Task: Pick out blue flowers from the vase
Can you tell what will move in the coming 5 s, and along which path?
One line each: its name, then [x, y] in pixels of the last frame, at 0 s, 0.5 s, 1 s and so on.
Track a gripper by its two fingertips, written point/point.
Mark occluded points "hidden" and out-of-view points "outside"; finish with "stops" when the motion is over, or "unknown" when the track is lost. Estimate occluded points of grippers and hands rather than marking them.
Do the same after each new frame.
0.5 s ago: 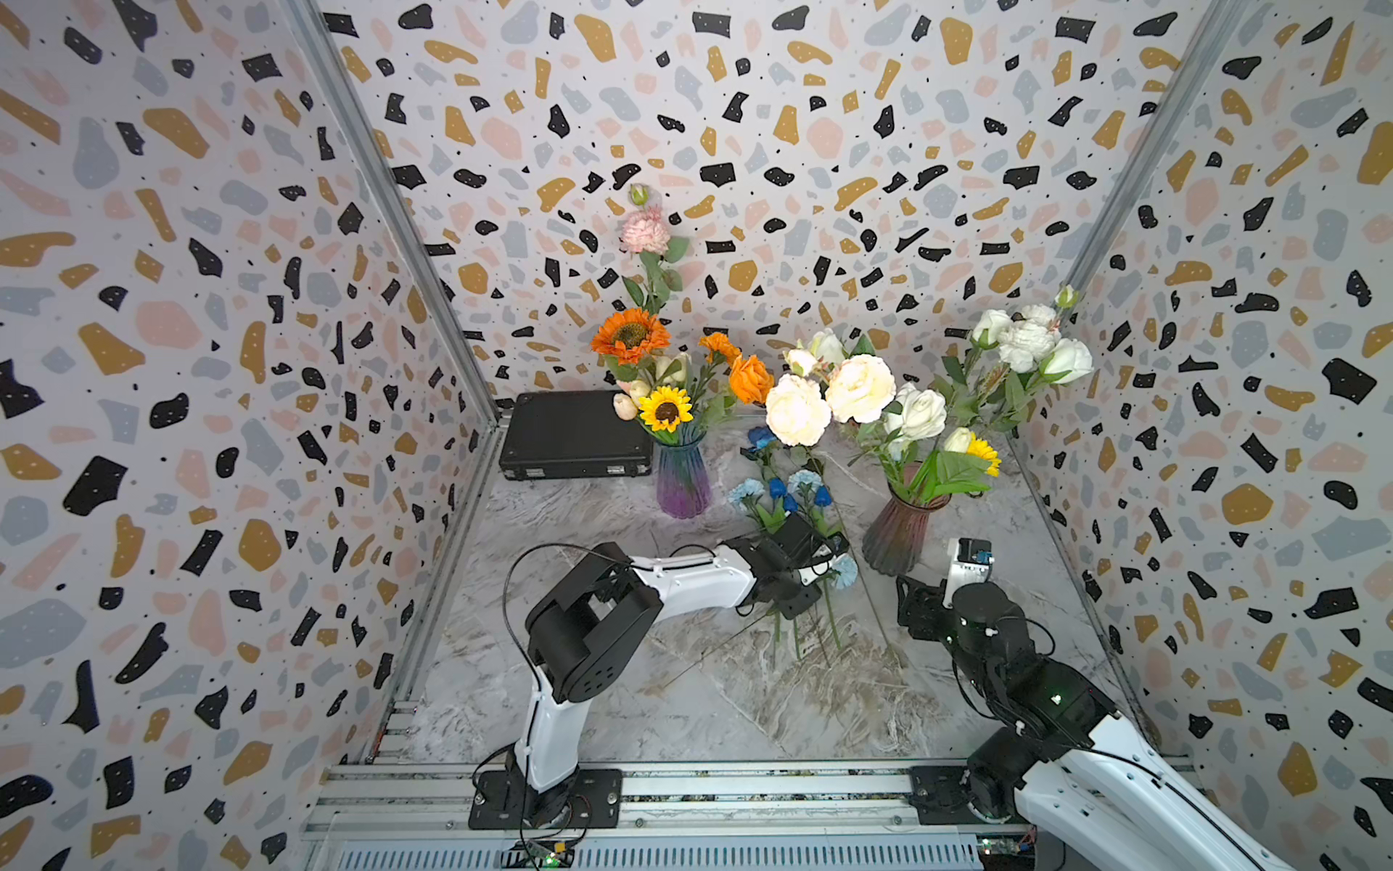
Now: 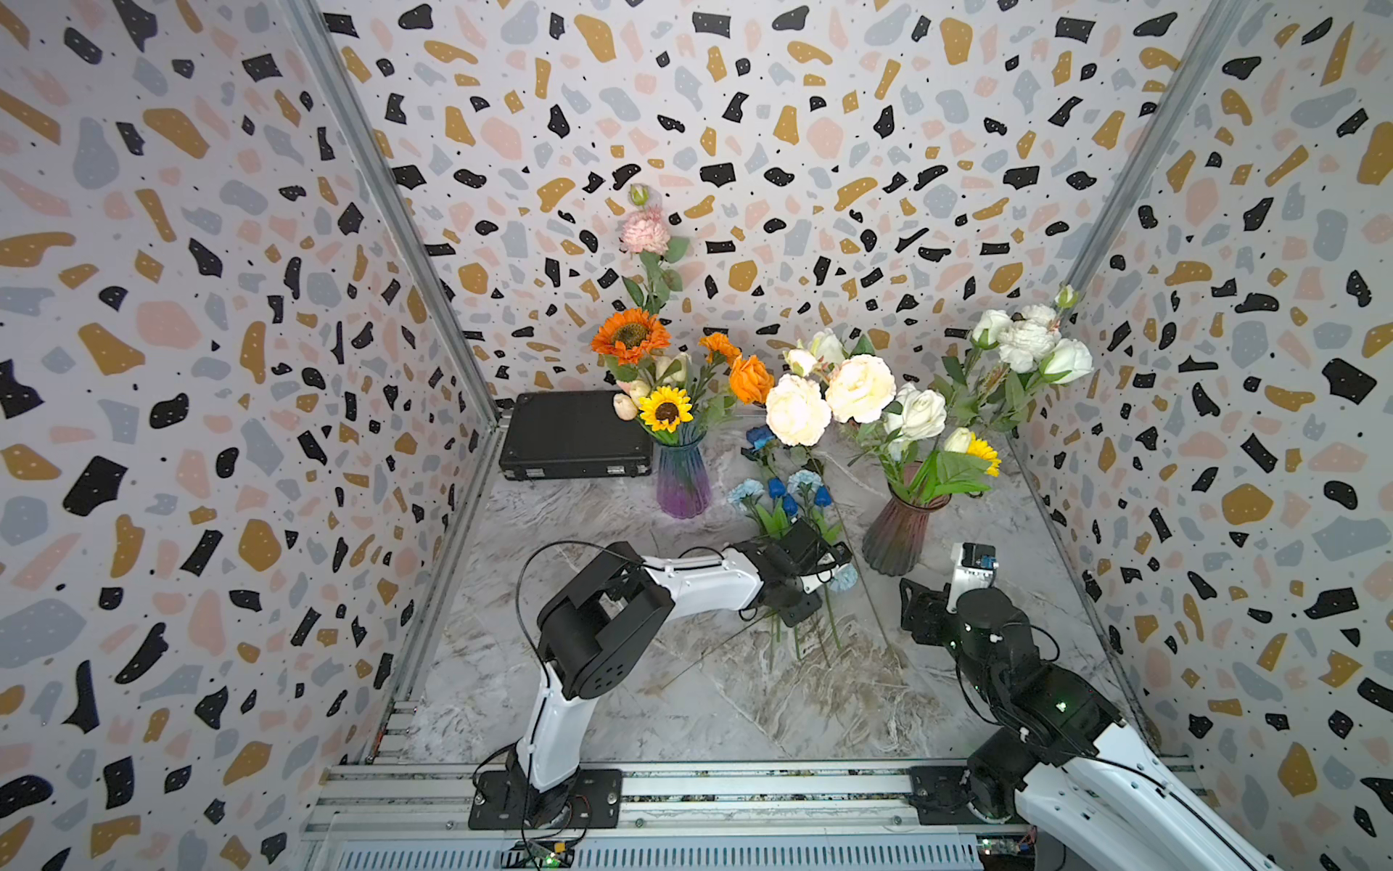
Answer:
light blue flower with long stem: [781, 612] [774, 569] [768, 527] stops
robot's left gripper: [803, 594]/[806, 599] [812, 554]/[813, 555] [777, 475]/[779, 476] [765, 481]/[766, 482] [752, 470]/[781, 476] [694, 464]/[750, 479] [586, 520]/[645, 525] [529, 544]/[588, 534] [513, 557]/[570, 543] [539, 555]/[594, 548] [548, 543]/[602, 540]
robot's right gripper: [903, 582]/[944, 588] [903, 586]/[944, 591] [904, 586]/[944, 591] [908, 590]/[951, 594] [910, 587]/[971, 594] [941, 579]/[1002, 597] [955, 572]/[1013, 593] [959, 560]/[1016, 577] [949, 539]/[1005, 551] [924, 544]/[976, 549] [915, 542]/[965, 542]

